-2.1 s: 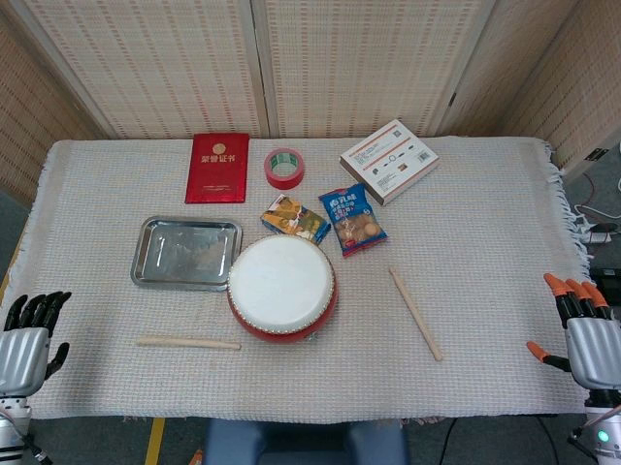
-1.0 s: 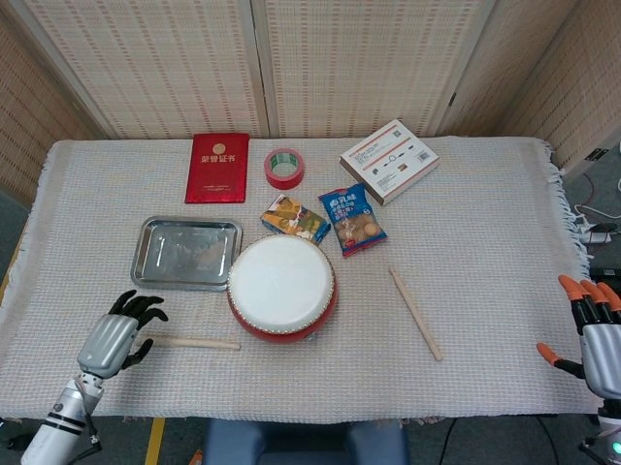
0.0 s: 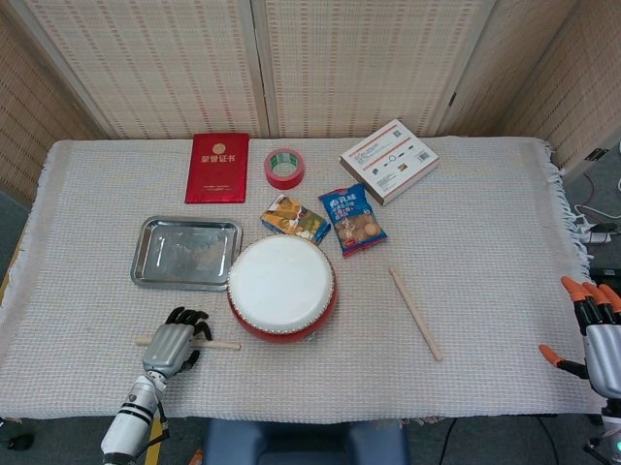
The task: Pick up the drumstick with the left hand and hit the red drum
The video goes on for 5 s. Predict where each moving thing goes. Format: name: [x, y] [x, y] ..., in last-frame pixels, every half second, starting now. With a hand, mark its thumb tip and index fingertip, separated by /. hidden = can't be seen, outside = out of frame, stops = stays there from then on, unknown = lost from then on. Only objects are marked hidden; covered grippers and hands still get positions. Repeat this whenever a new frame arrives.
wooden drumstick: [188, 343] [189, 344] [191, 342] [190, 334] [179, 323] [173, 323] [164, 320] [164, 331] [170, 338] [182, 348] [193, 356]
left robot hand: [197, 353]/[210, 338] [200, 351]/[210, 341] [202, 350]/[211, 341] [201, 344]/[207, 332] [189, 333]/[201, 310] [175, 329]/[194, 317] [168, 316]/[188, 316] [175, 320]/[189, 325] [187, 333]/[197, 337] [199, 355]/[208, 355] [207, 372]/[215, 367]

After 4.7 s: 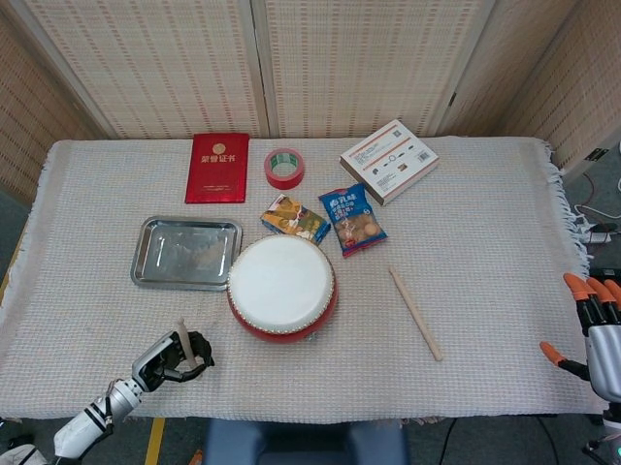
wooden drumstick: [188, 353] [197, 357] [194, 359] [194, 362] [194, 363] [194, 362] [189, 356] [184, 326] [195, 280] [210, 263] [219, 264]
left robot hand: [206, 365]/[213, 364] [208, 377]/[216, 368] [208, 379]/[207, 376] [213, 383]/[200, 381] [216, 385]/[196, 384] [215, 379]/[195, 383] [211, 367]/[188, 375] [199, 335]/[179, 340] [197, 287]/[185, 291] [209, 267]/[199, 274] [218, 267]/[208, 274]
right robot hand: [541, 343]/[565, 275] [541, 343]/[566, 275] [541, 343]/[566, 274] [541, 343]/[566, 274] [541, 343]/[566, 274] [540, 342]/[564, 274] [540, 341]/[564, 273] [540, 336]/[564, 268] [539, 331]/[562, 262] [541, 331]/[566, 262] [545, 332]/[571, 264]

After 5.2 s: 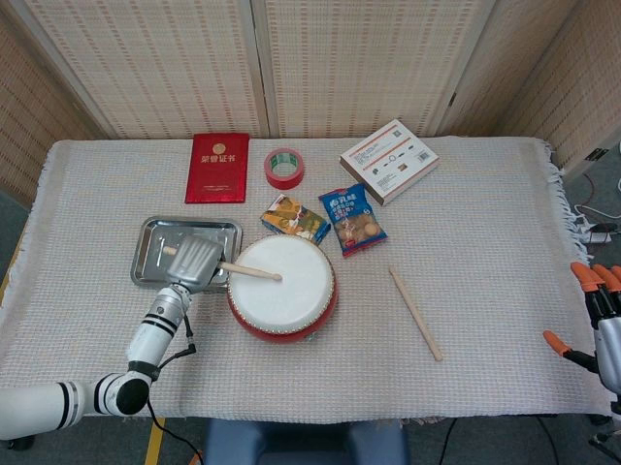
wooden drumstick: [222, 264] [227, 257] [223, 251] [217, 252] [222, 262] [223, 263] [223, 261] [223, 260] [220, 253] [221, 253] [220, 265]
right robot hand: [545, 332]/[572, 264] [546, 333]/[573, 265] [544, 333]/[571, 264] [546, 332]/[572, 264] [545, 332]/[572, 264] [544, 331]/[570, 264] [543, 332]/[570, 264] [544, 331]/[570, 263] [543, 330]/[569, 262] [540, 336]/[561, 266] [536, 339]/[551, 269]

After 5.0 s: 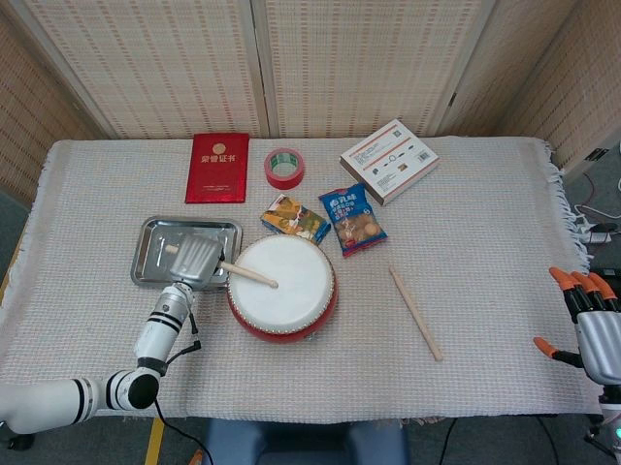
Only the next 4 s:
wooden drumstick: [220, 265] [217, 251] [204, 244] [185, 232] [188, 238] [195, 245] [199, 248] [210, 240] [205, 235]
left robot hand: [219, 268]/[210, 273] [214, 255]/[203, 264] [202, 248]/[192, 257] [183, 237]/[175, 247] [185, 243]/[178, 251] [188, 251]/[197, 239] [190, 257]/[200, 216] [188, 264]/[201, 216] [189, 263]/[200, 211]

